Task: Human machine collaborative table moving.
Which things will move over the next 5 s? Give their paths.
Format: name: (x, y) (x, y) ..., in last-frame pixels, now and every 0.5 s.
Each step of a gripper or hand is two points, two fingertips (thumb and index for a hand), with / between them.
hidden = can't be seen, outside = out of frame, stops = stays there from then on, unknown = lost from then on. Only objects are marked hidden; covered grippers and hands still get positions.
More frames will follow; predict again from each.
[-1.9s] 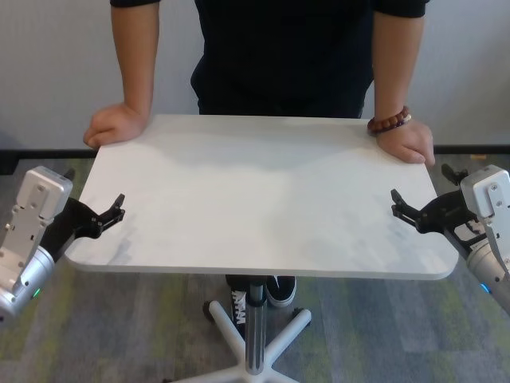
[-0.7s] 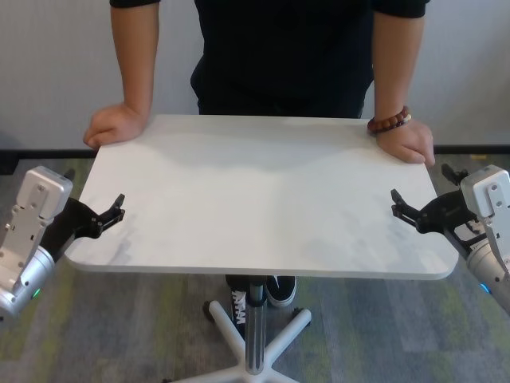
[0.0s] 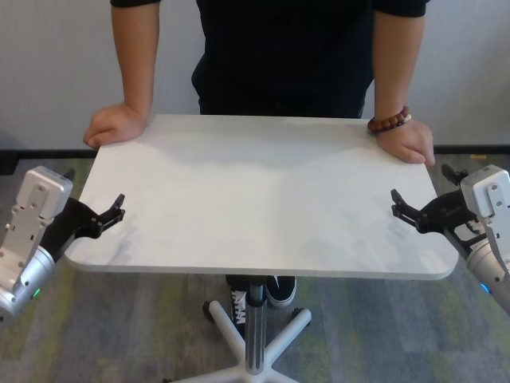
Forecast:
left gripper: (73, 170)/(123, 195) (73, 170)/(123, 195) (64, 166)/(116, 199) (37, 192)/(88, 232) (48, 220)/(94, 258) (59, 247)/(100, 283) (65, 256)/(105, 291) (68, 252)/(108, 286) (71, 249)/(112, 282) (76, 250)/(115, 282) (80, 250)/(119, 282)
right gripper: (444, 165)/(393, 191) (444, 165)/(393, 191) (453, 177)/(400, 207) (459, 210)/(402, 243) (453, 235)/(406, 271) (446, 260)/(411, 299) (438, 264)/(409, 305) (428, 254)/(404, 296) (418, 245)/(398, 286) stops
hand on the left: (90, 144)/(96, 148) (89, 143)/(95, 148) (97, 139)/(101, 145) (121, 127)/(112, 126) (125, 119)/(117, 120) (130, 111)/(122, 115) (133, 110)/(122, 113) (134, 113)/(120, 115) (136, 116)/(118, 117) (136, 114)/(117, 119) (136, 113)/(115, 122)
hand on the right: (422, 160)/(430, 166) (424, 160)/(432, 166) (423, 164)/(433, 167) (406, 144)/(422, 150) (402, 133)/(413, 138) (398, 122)/(404, 125) (389, 118)/(403, 124) (378, 117)/(406, 130) (367, 117)/(409, 136) (369, 117)/(409, 136) (372, 117)/(409, 136)

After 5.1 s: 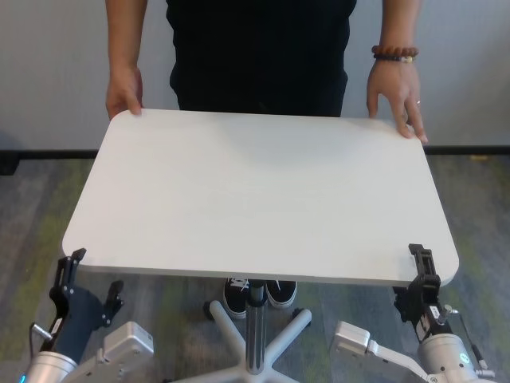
left gripper: (81, 251)/(120, 282) (80, 250)/(119, 281) (82, 250)/(119, 282) (90, 250)/(121, 286) (99, 250)/(122, 289) (106, 252)/(126, 291) (112, 254)/(129, 293) (120, 251)/(134, 291) (125, 244)/(139, 284) (129, 242)/(142, 282) (136, 242)/(149, 281)
hand on the left: (136, 113)/(115, 122) (136, 113)/(114, 123) (136, 113)/(113, 123) (135, 113)/(112, 124) (135, 114)/(111, 124) (120, 85)/(92, 98) (101, 49)/(70, 64) (89, 28)/(56, 44) outside outside (95, 101)/(71, 100)

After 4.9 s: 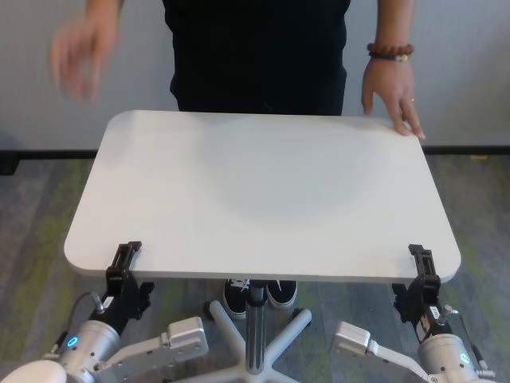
left gripper: (135, 243)/(148, 282) (140, 238)/(154, 277) (142, 237)/(155, 276) (142, 233)/(156, 273) (143, 230)/(157, 270) (143, 230)/(157, 270) (143, 230)/(157, 270) (143, 230)/(157, 270) (144, 232)/(157, 268) (146, 236)/(155, 262) (147, 240)/(153, 255)
right gripper: (414, 246)/(398, 285) (414, 246)/(398, 285) (414, 246)/(398, 285) (414, 246)/(398, 285) (414, 246)/(398, 285) (414, 246)/(398, 285) (414, 246)/(398, 285) (414, 246)/(398, 285) (414, 247)/(398, 283) (412, 250)/(400, 276) (410, 255)/(403, 269)
hand on the left: (93, 96)/(62, 93) (103, 121)/(108, 129) (113, 122)/(115, 128) (114, 124)/(114, 130) (115, 126)/(114, 131) (115, 127)/(113, 131) stops
hand on the right: (367, 114)/(407, 134) (402, 121)/(417, 137) (410, 127)/(416, 136) (408, 129)/(418, 136) (407, 131)/(419, 136) (404, 133)/(419, 136) (407, 138)/(421, 140) (416, 147)/(425, 149) (418, 150)/(426, 153) (418, 151)/(427, 157) (418, 157)/(430, 160)

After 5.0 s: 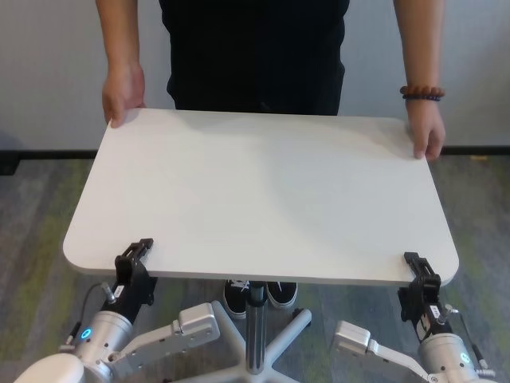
white rolling table: (261, 211) (261, 211) (261, 211) (261, 211) (261, 211) (265, 210) (266, 202) (262, 192) (265, 186) (265, 180) (261, 176)
left gripper: (147, 240)/(153, 255) (147, 242)/(152, 254) (147, 242)/(152, 254) (147, 242)/(152, 254) (149, 244)/(153, 256) (155, 243)/(160, 255) (159, 233)/(163, 245) (159, 221)/(163, 233) (163, 214)/(167, 226) (164, 207)/(168, 219) (162, 202)/(166, 214)
right gripper: (410, 255)/(403, 269) (410, 256)/(404, 268) (410, 256)/(404, 268) (410, 256)/(404, 268) (411, 255)/(405, 267) (417, 252)/(411, 264) (419, 241)/(413, 253) (414, 226)/(408, 238) (414, 218)/(408, 230) (410, 209)/(404, 221) (402, 201)/(397, 213)
hand on the left: (115, 127)/(110, 129) (115, 126)/(110, 129) (115, 126)/(110, 129) (115, 126)/(110, 129) (113, 127)/(108, 130) (117, 128)/(109, 129) (119, 122)/(109, 122) (114, 112)/(104, 110) (120, 109)/(110, 108) (121, 105)/(112, 103) (119, 103)/(110, 101)
hand on the right: (418, 157)/(430, 160) (418, 164)/(430, 164) (420, 164)/(430, 164) (419, 163)/(430, 163) (418, 161)/(429, 161) (425, 157)/(433, 158) (425, 150)/(432, 151) (418, 138)/(424, 139) (421, 131)/(426, 132) (419, 124)/(423, 125) (414, 119)/(417, 120)

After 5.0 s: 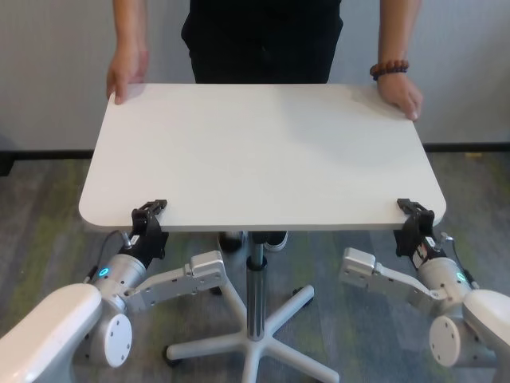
white rolling table: (261, 176) (256, 170) (252, 166) (249, 163) (245, 161) (245, 160) (246, 160) (246, 160) (246, 160) (248, 159) (251, 159)
left gripper: (162, 202)/(166, 214) (160, 196)/(164, 208) (159, 192)/(163, 204) (159, 189)/(163, 201) (159, 186)/(163, 198) (160, 184)/(164, 196) (160, 184)/(164, 196) (161, 184)/(165, 195) (161, 183)/(165, 195) (161, 182)/(165, 195) (159, 179)/(167, 200)
right gripper: (402, 201)/(397, 213) (396, 193)/(391, 205) (390, 186)/(385, 198) (384, 182)/(379, 194) (378, 179)/(373, 191) (376, 177)/(371, 189) (377, 178)/(372, 190) (377, 179)/(372, 191) (377, 179)/(372, 191) (377, 178)/(372, 191) (377, 175)/(369, 196)
hand on the left: (119, 103)/(110, 101) (114, 98)/(104, 96) (111, 95)/(101, 92) (109, 94)/(99, 92) (107, 94)/(98, 92) (109, 92)/(100, 89) (109, 91)/(101, 89) (111, 90)/(101, 89) (112, 89)/(102, 88) (113, 88)/(104, 88) (117, 86)/(107, 87)
hand on the right: (414, 119)/(417, 120) (406, 111)/(410, 112) (400, 106)/(404, 107) (395, 104)/(399, 106) (390, 103)/(394, 105) (389, 103)/(393, 105) (391, 104)/(395, 105) (391, 105)/(395, 107) (390, 105)/(395, 107) (391, 105)/(397, 107) (394, 104)/(400, 107)

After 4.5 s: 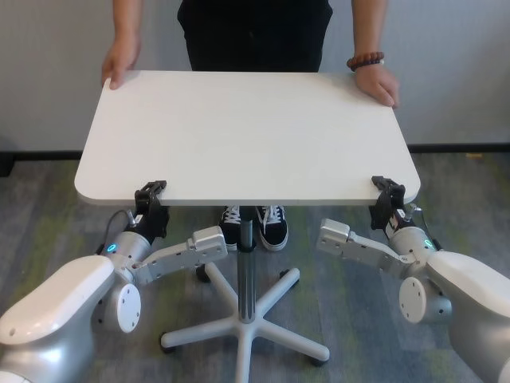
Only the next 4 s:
white rolling table: (248, 159) (251, 159) (255, 158) (258, 158) (256, 158) stops
left gripper: (161, 182)/(165, 195) (159, 179)/(167, 200) (157, 176)/(169, 205) (155, 173)/(171, 211) (150, 168)/(166, 207) (128, 196)/(153, 241) (136, 196)/(175, 237) (116, 192)/(160, 233) (95, 188)/(146, 230)
right gripper: (377, 178)/(372, 191) (377, 175)/(369, 196) (378, 173)/(365, 201) (379, 170)/(362, 207) (379, 176)/(363, 215) (363, 197)/(341, 241) (345, 202)/(312, 245) (339, 193)/(300, 241) (332, 184)/(288, 236)
hand on the left: (113, 88)/(104, 88) (117, 86)/(107, 87) (121, 85)/(111, 86) (124, 84)/(115, 85) (123, 84)/(113, 84) (118, 86)/(112, 84) (108, 85)/(105, 91) stops
hand on the right: (391, 105)/(397, 107) (394, 104)/(400, 107) (398, 104)/(403, 106) (401, 104)/(406, 106) (399, 105)/(404, 108) (397, 106)/(402, 109) (399, 111)/(405, 115) stops

